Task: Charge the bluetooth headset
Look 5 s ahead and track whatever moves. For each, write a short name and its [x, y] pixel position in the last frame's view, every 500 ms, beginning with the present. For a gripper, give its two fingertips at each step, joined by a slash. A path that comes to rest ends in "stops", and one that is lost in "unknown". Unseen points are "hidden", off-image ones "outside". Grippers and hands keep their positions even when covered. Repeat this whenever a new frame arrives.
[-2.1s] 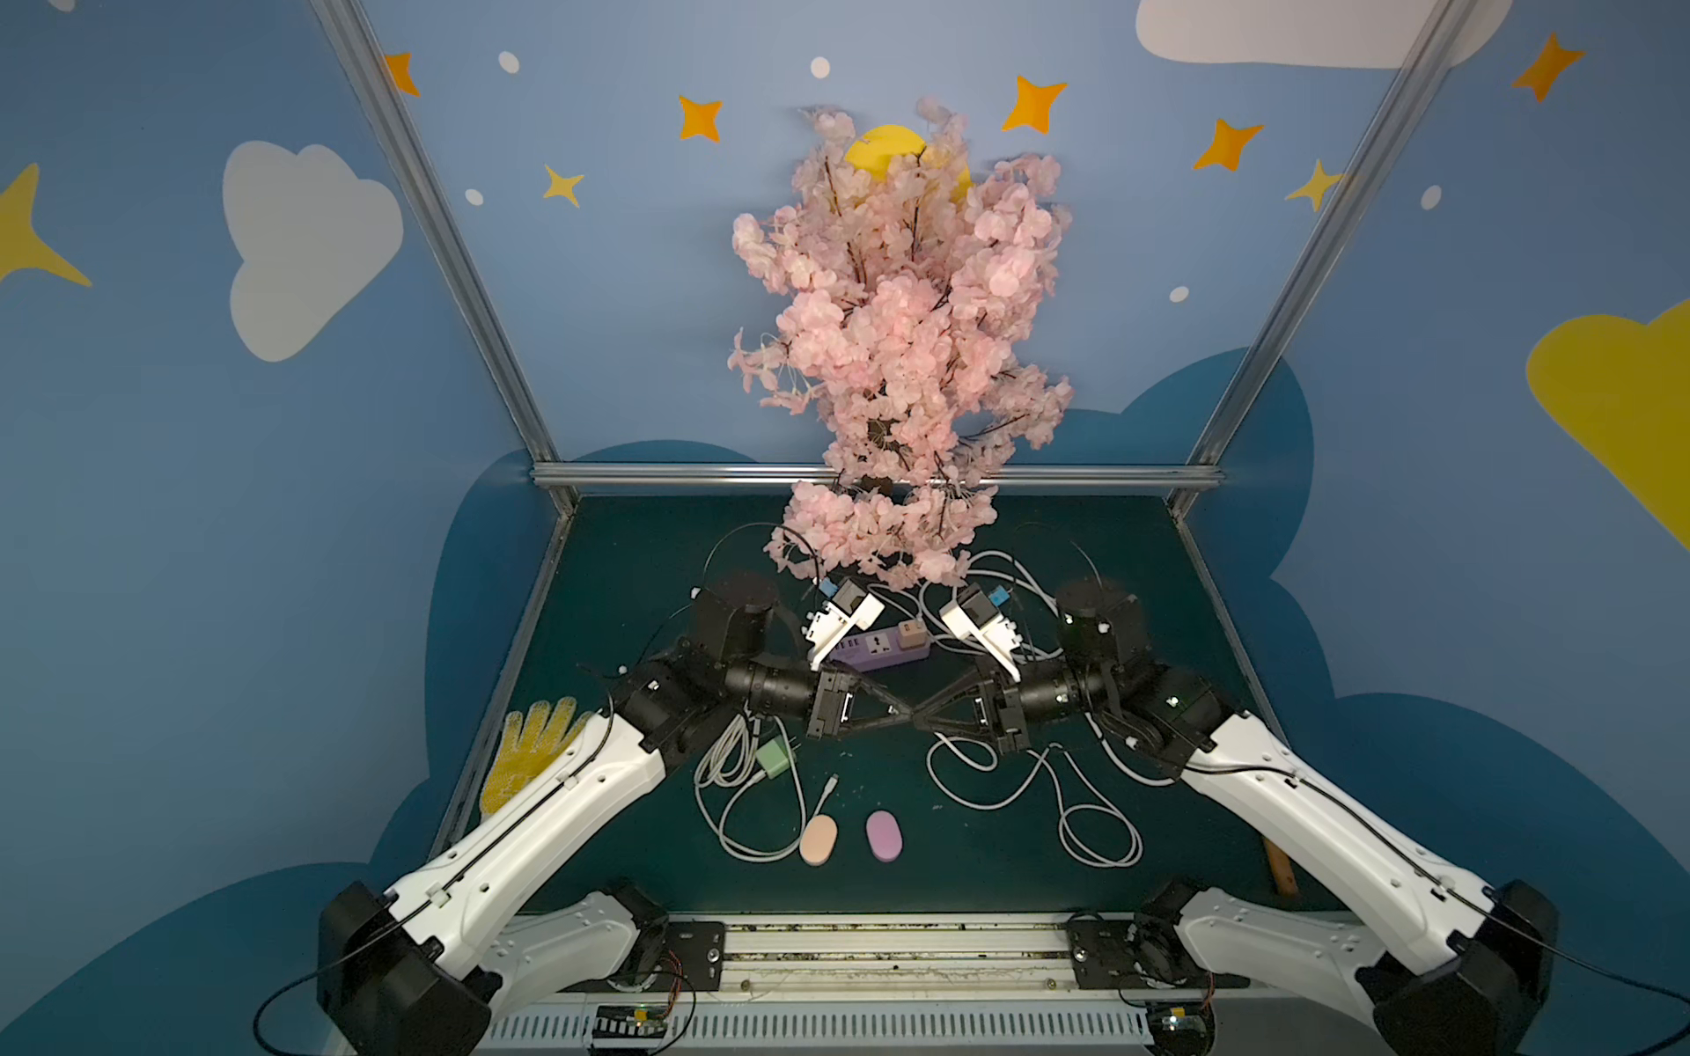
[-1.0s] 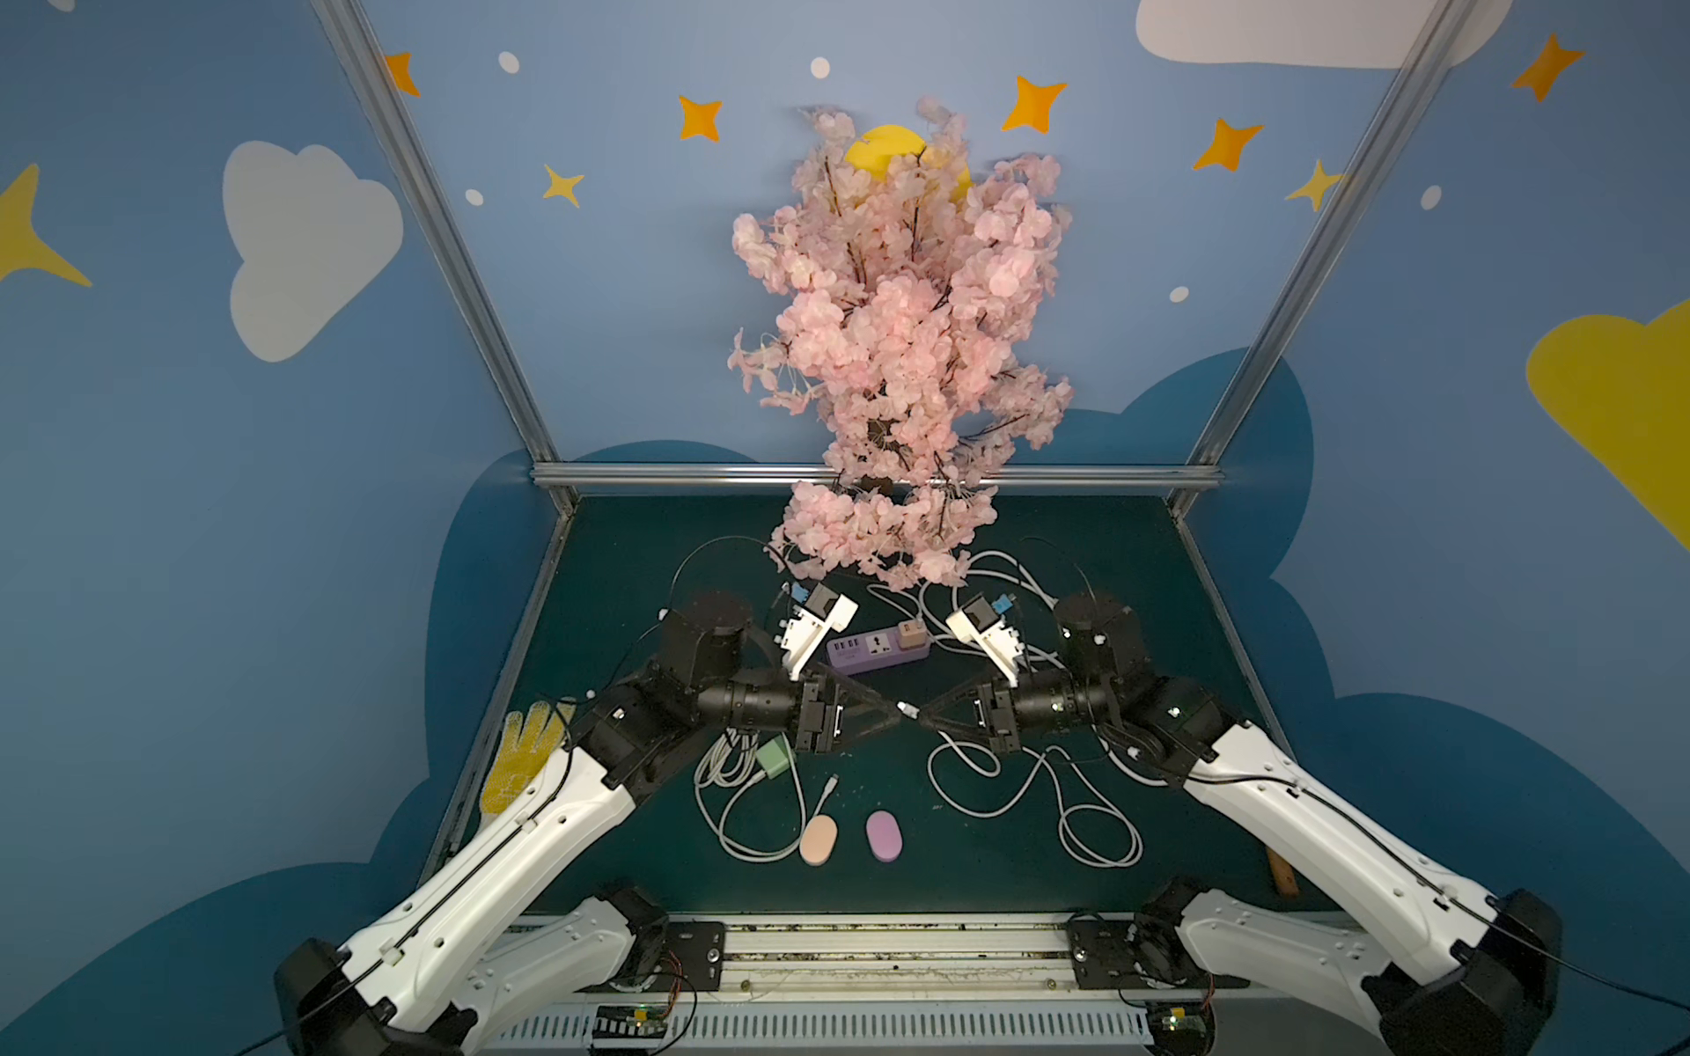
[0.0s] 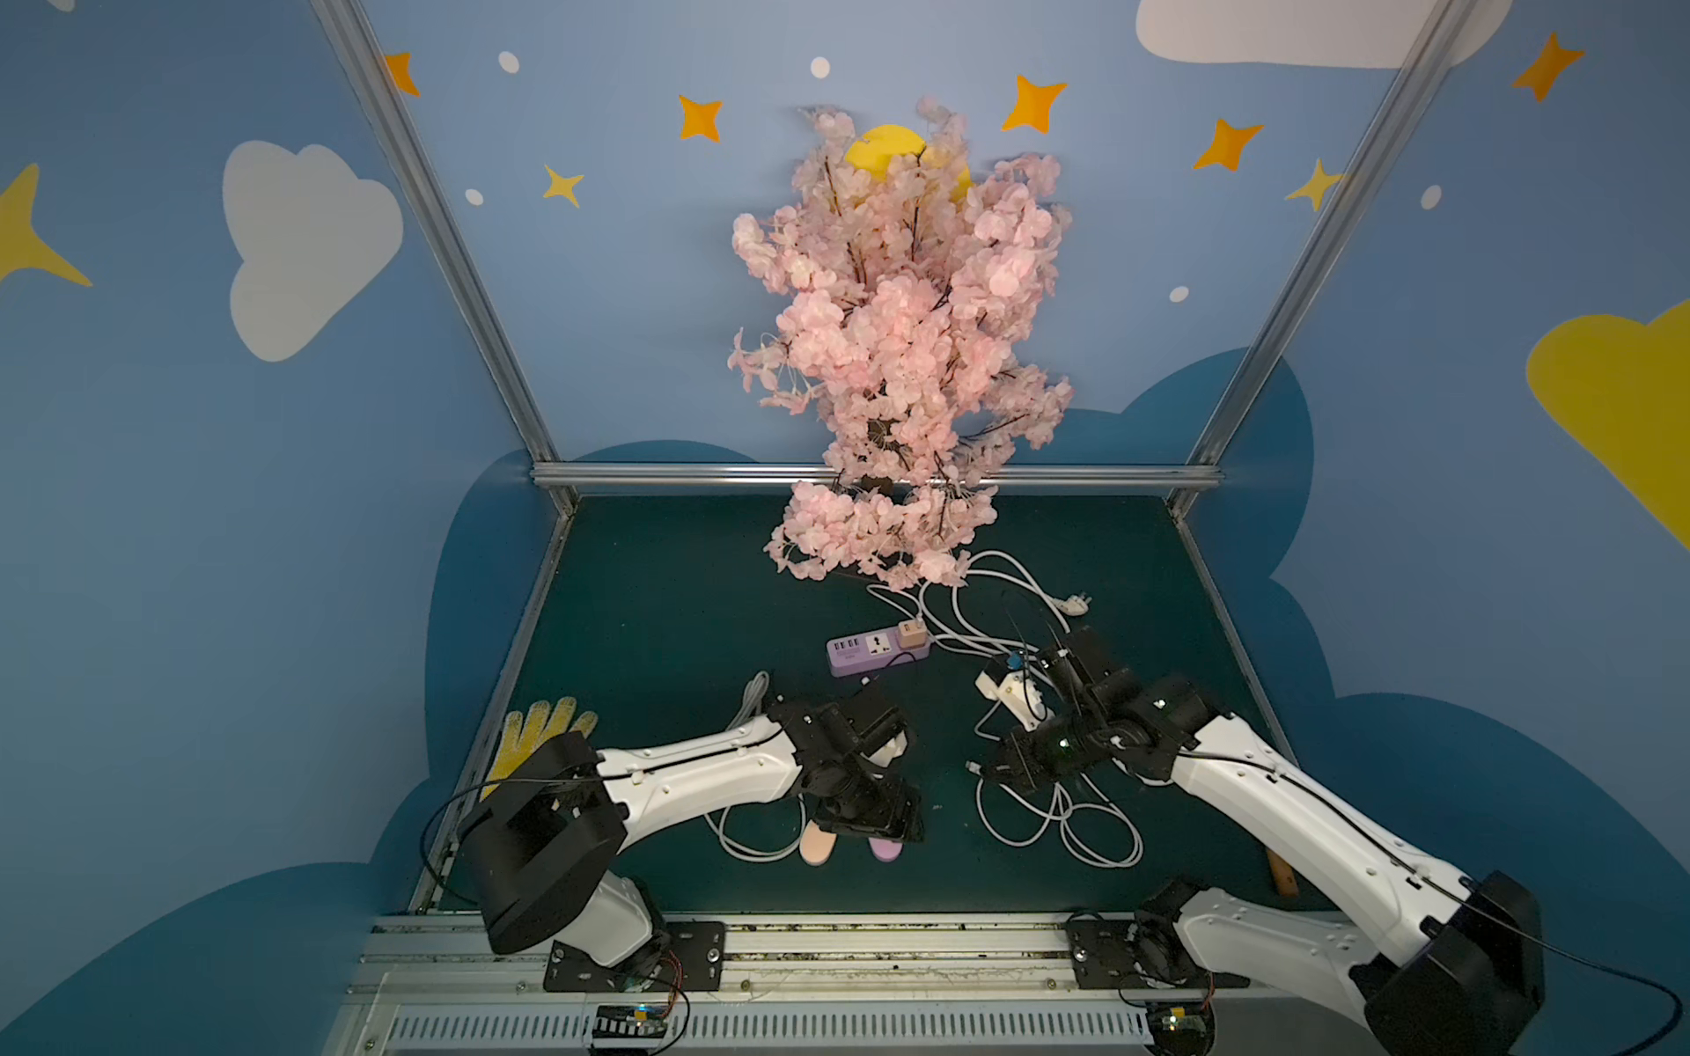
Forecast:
purple earbud case: [885, 837] [900, 834] [908, 834] [914, 837] [916, 837] [916, 839] [904, 836] [878, 773] [869, 740] stops
left gripper: [922, 832]/[874, 834] [937, 829]/[882, 829] [940, 837]/[887, 832] [937, 845]/[892, 837] [937, 837]/[895, 829] [937, 837]/[897, 829] [924, 833]/[888, 827] [891, 765]/[876, 772] [878, 731]/[873, 744] stops
right gripper: [982, 768]/[988, 776] [993, 760]/[996, 768] [996, 755]/[998, 766] [996, 755]/[998, 766] [993, 755]/[996, 766] [993, 755]/[996, 766] [989, 757]/[992, 766] [947, 735]/[950, 744] [917, 734]/[922, 745] stops

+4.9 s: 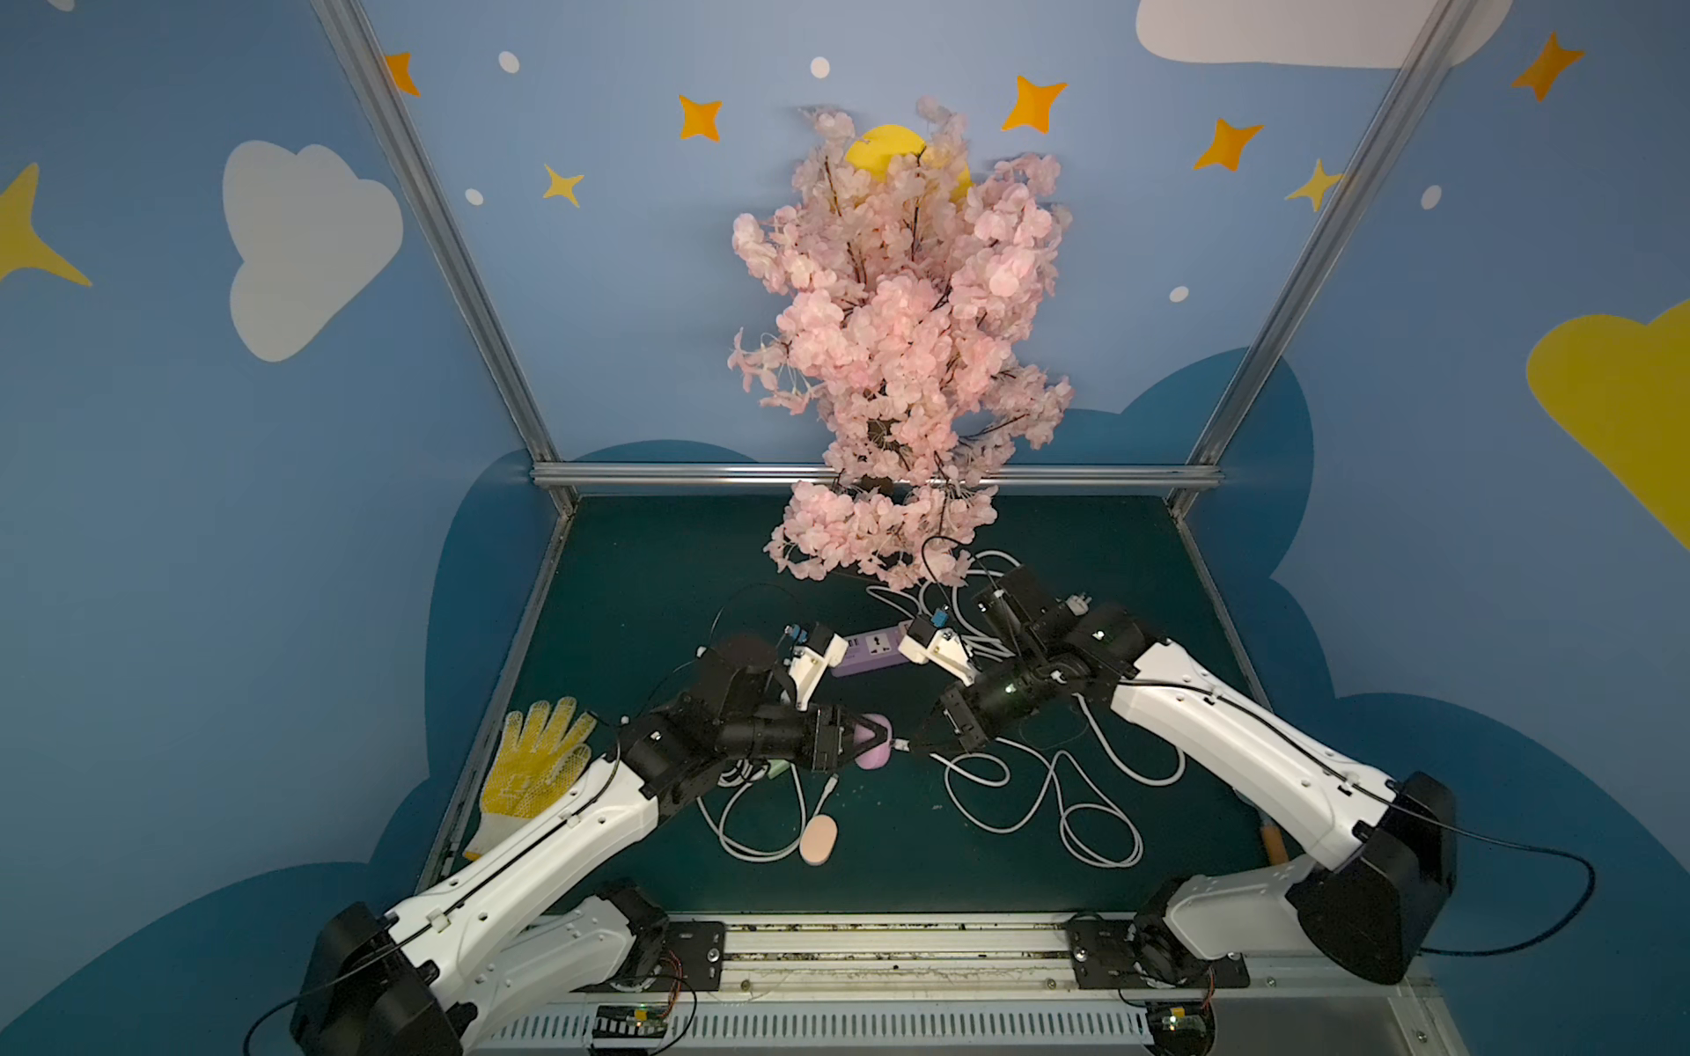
right gripper: [911, 742]/[916, 750] [908, 742]/[914, 750] [908, 742]/[914, 750] [911, 739]/[916, 747] [911, 742]/[916, 750] [905, 739]/[911, 747] [900, 737]/[906, 746] [891, 741]/[896, 751] [885, 742]/[891, 752] [874, 738]/[883, 749] [906, 726]/[914, 741]

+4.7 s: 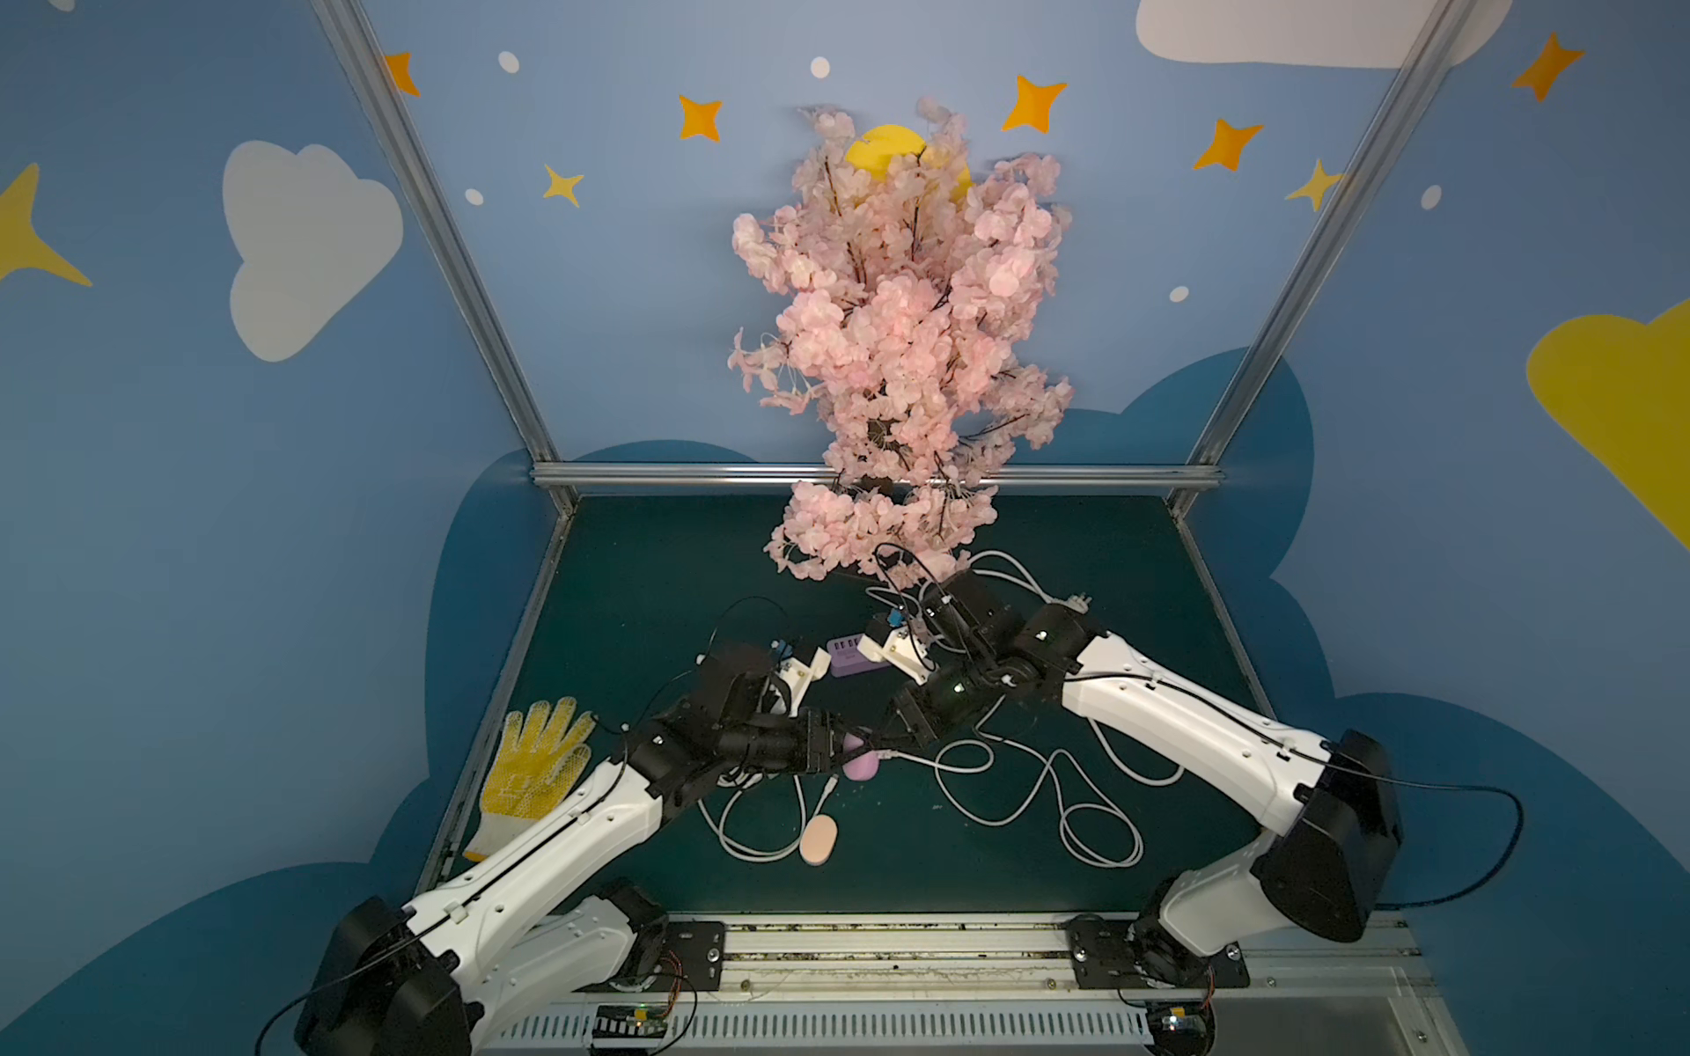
purple earbud case: [861, 755] [877, 747] [892, 739] [928, 726] hidden hidden hidden hidden hidden [943, 721] [943, 721]
left gripper: [869, 742]/[863, 758] [889, 741]/[870, 750] [908, 739]/[877, 742] [944, 726]/[911, 727] [914, 725]/[885, 730] [840, 733]/[819, 745] [766, 741]/[753, 760] [702, 740]/[699, 766] [670, 737]/[677, 765] [673, 733]/[683, 759] [679, 727]/[689, 755]
right gripper: [869, 737]/[879, 747] [924, 721]/[931, 738] [980, 705]/[982, 729] [995, 697]/[997, 725] [965, 711]/[971, 737] [905, 738]/[916, 759] [845, 765]/[862, 781] [801, 779]/[820, 790] [787, 771]/[805, 779] [799, 747]/[816, 755] [802, 751]/[820, 759]

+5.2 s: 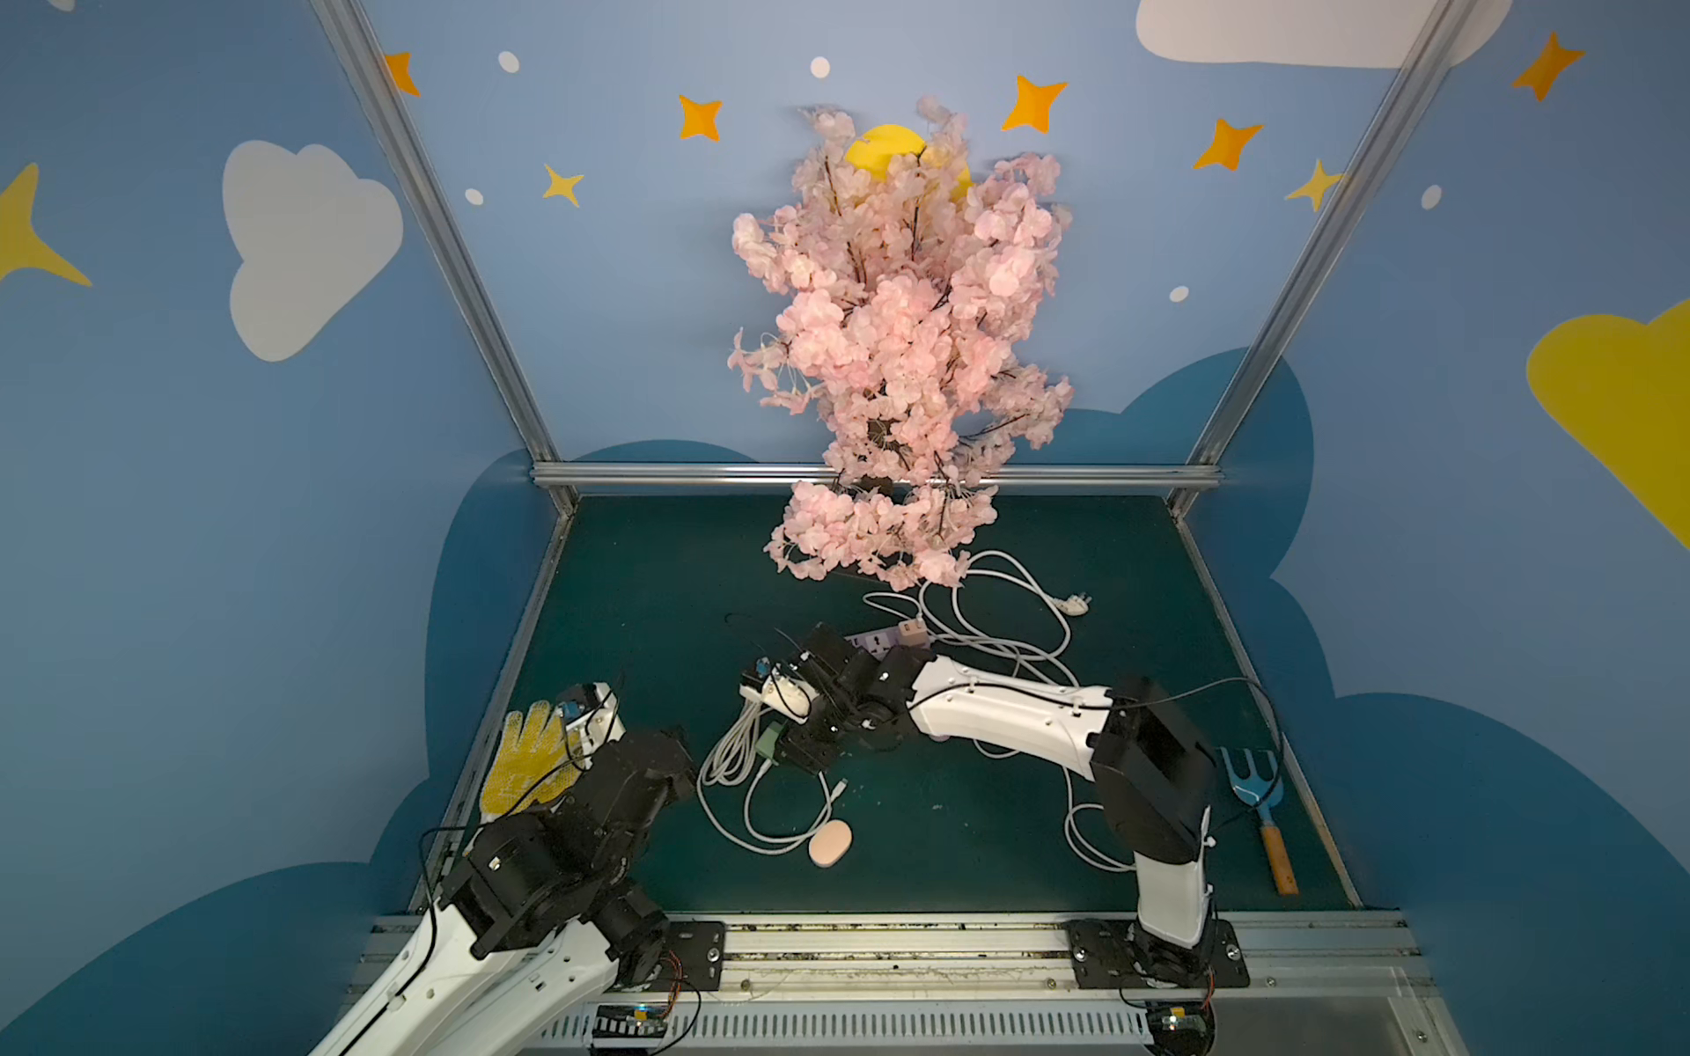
green charger plug: [774, 744] hidden hidden hidden [765, 729] [762, 708] [770, 662] [782, 641] [795, 620] [795, 603] [796, 587]
bundled white charging cable: [755, 766] [755, 766] [755, 766] [755, 765] [757, 762] [764, 757] [770, 752] [785, 745] [800, 739] [806, 739] [815, 739]
left gripper: [679, 726]/[689, 755] [663, 729]/[676, 758] [653, 730]/[668, 759] [668, 723]/[685, 752] [693, 712]/[709, 740] [741, 699]/[751, 717] [745, 677]/[760, 683] [767, 649]/[779, 657] [790, 620]/[798, 631] [791, 598]/[799, 607] [794, 579]/[801, 589]
right gripper: [795, 760]/[813, 768] [773, 806]/[793, 814] [754, 837]/[775, 846] [758, 801]/[777, 814] [782, 751]/[797, 762] [805, 704]/[815, 717] [822, 671]/[830, 682] [832, 655]/[839, 667] [842, 639]/[848, 652] [844, 629]/[849, 640] [846, 616]/[852, 627]

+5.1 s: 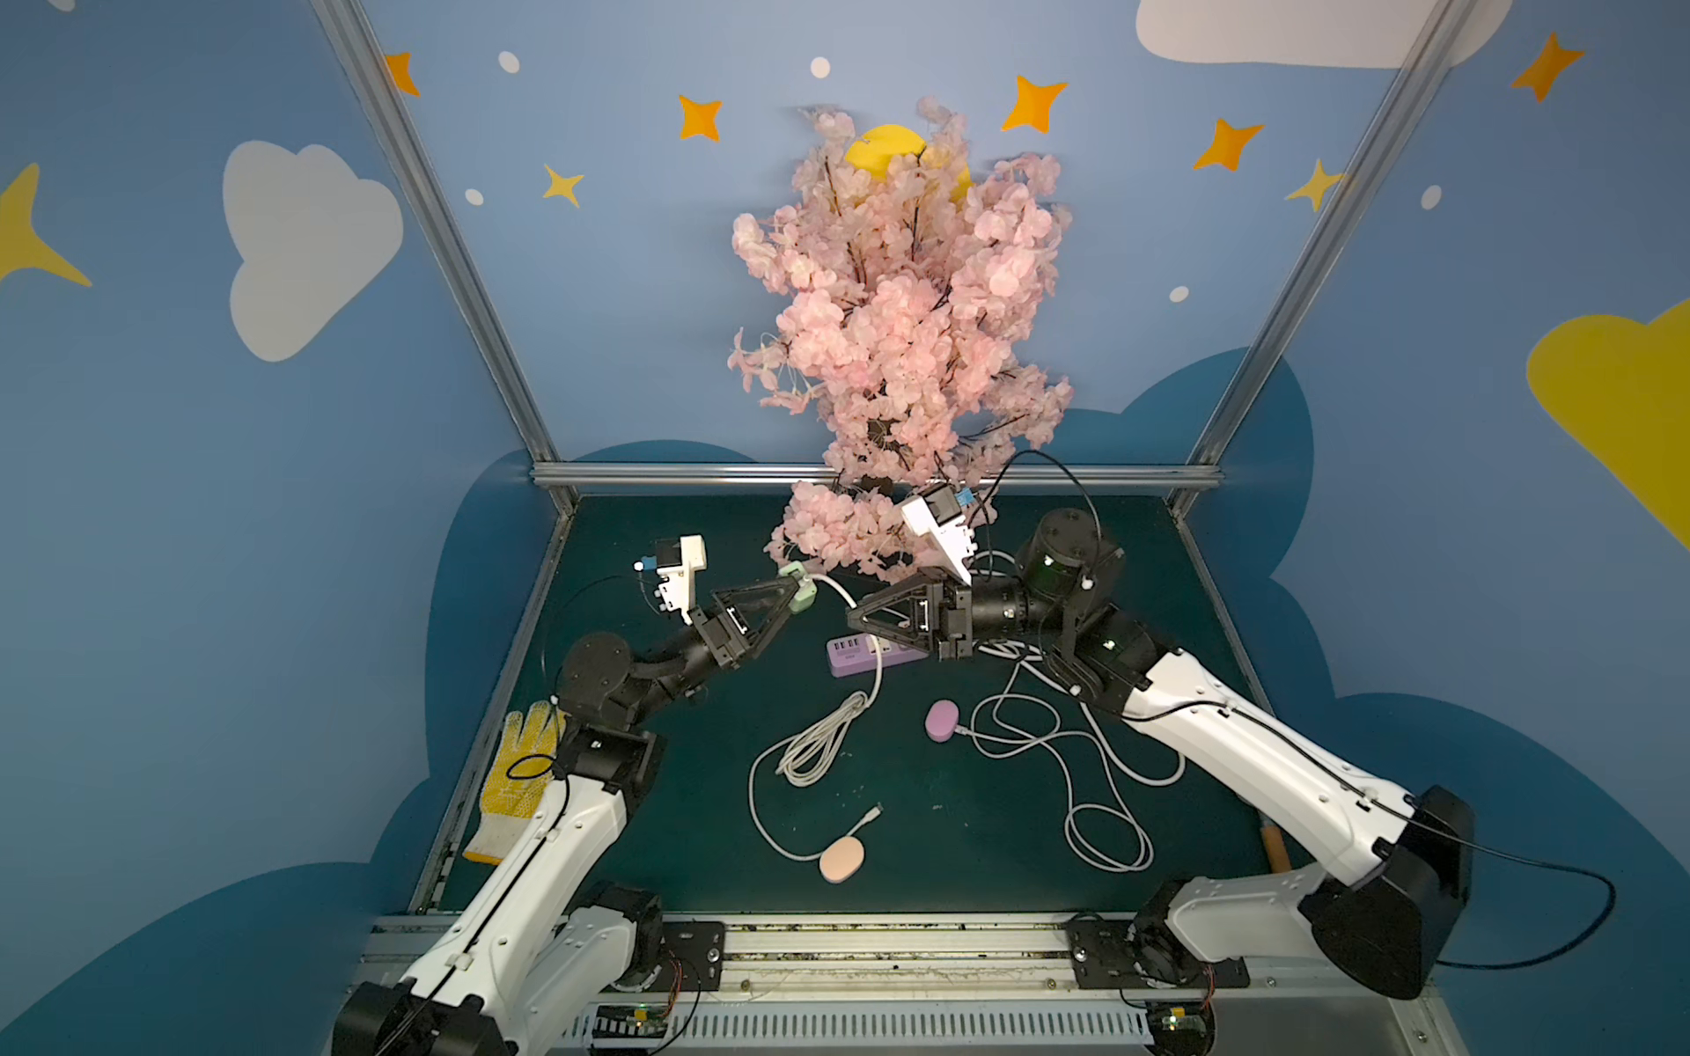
left gripper: [795, 578]/[803, 589] [798, 576]/[805, 586] [807, 568]/[813, 579] [798, 576]/[808, 586] [788, 578]/[797, 586] [792, 580]/[799, 588] [805, 584]/[809, 593] [814, 594]/[815, 605] stops
right gripper: [848, 612]/[853, 623] [850, 610]/[855, 620] [858, 602]/[861, 613] [868, 594]/[874, 602] [880, 592]/[885, 602] [885, 602]/[890, 613] [905, 600]/[901, 628] [897, 597]/[889, 645] [854, 595]/[848, 644] [821, 591]/[819, 636] [819, 589]/[816, 634]

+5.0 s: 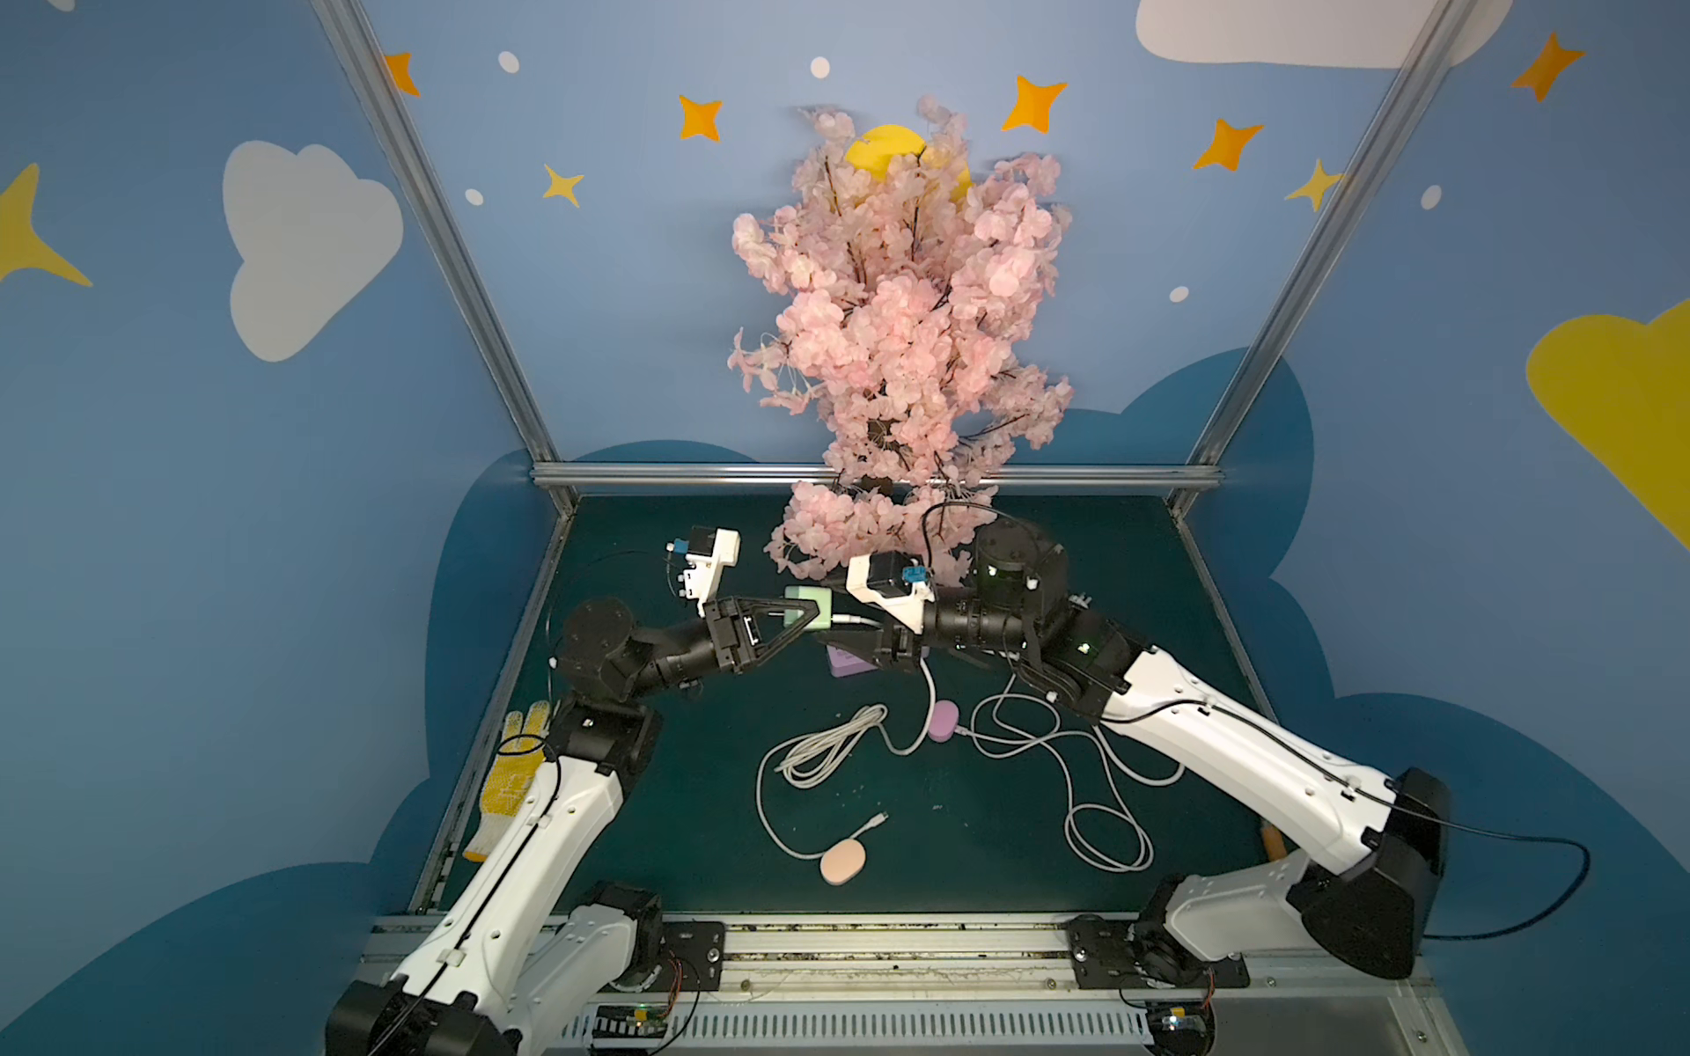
green charger plug: [808, 607] [808, 607] [806, 605] [805, 602] [829, 623] [864, 654] hidden hidden hidden hidden hidden
left gripper: [816, 605]/[816, 612] [816, 605]/[816, 612] [814, 602]/[814, 610] [811, 598]/[811, 608] [801, 608]/[802, 619] [787, 625]/[789, 635] [790, 641]/[796, 659] [797, 656]/[806, 684] [811, 648]/[821, 676] [830, 628]/[838, 652] [846, 623]/[850, 644]
right gripper: [819, 589]/[816, 634] [808, 589]/[807, 634] [803, 589]/[803, 629] [805, 587]/[805, 626] [827, 609]/[828, 644] [860, 643]/[862, 670] [871, 648]/[877, 671] [877, 645]/[888, 665] [877, 640]/[892, 656] stops

